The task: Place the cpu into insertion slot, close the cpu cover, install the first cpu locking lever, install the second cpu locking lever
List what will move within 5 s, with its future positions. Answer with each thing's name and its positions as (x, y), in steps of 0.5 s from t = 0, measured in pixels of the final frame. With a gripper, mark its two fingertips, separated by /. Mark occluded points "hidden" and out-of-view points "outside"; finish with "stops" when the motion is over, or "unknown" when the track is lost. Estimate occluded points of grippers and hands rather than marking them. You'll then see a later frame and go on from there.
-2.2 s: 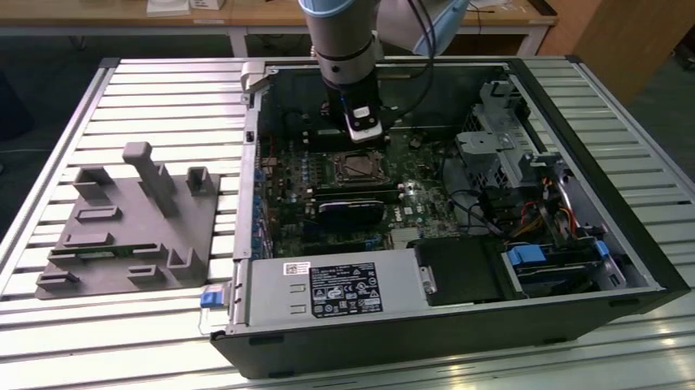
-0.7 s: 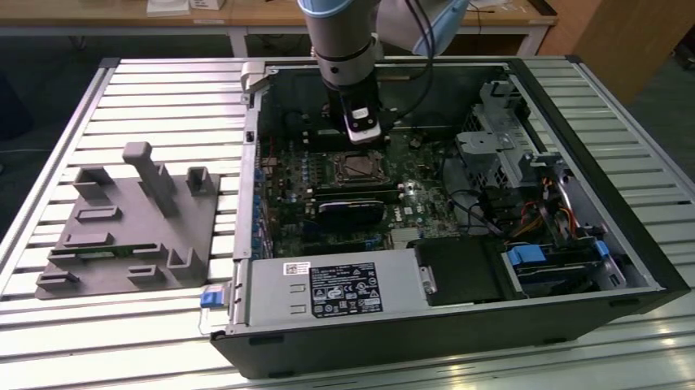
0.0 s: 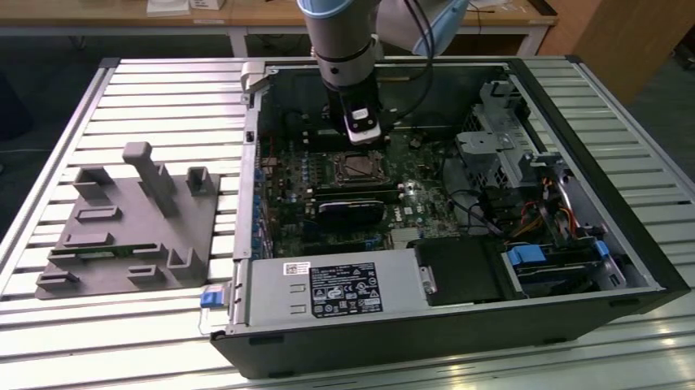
gripper: (364, 153)/(363, 153) (364, 153)/(363, 153) (364, 153)/(364, 153) (364, 150)/(364, 150) (364, 148)/(364, 148) (364, 149)/(363, 149) (362, 151)/(362, 151) (362, 154)/(362, 154) (362, 159)/(362, 159) (362, 165)/(362, 165) (361, 168)/(361, 168)

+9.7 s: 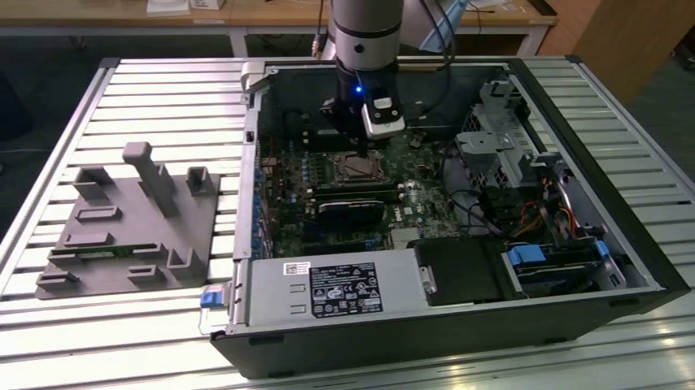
gripper: (363, 159)/(363, 159) (364, 162)/(364, 162) (365, 167)/(365, 167) (366, 172)/(366, 172) (366, 175)/(366, 175) (365, 175)/(365, 175) (363, 177)/(363, 177) (359, 181)/(359, 181) (355, 184)/(355, 184) stops

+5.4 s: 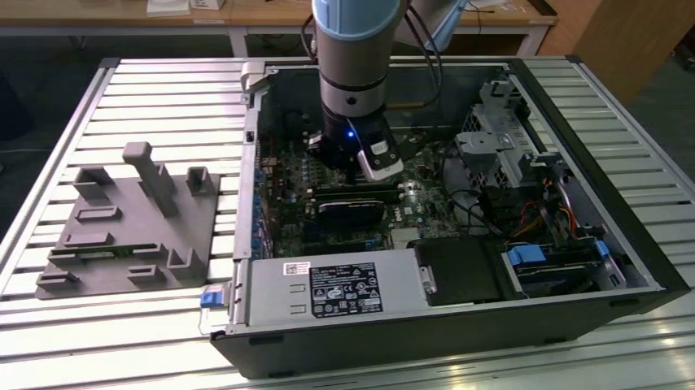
gripper: (351, 185)/(351, 185) (348, 184)/(348, 184) (347, 187)/(347, 187) (343, 187)/(342, 187) (338, 186)/(338, 186) (336, 184)/(336, 184) (336, 184)/(336, 184) (336, 181)/(336, 181) (337, 174)/(336, 174) (337, 167)/(337, 166) (339, 164)/(339, 164)

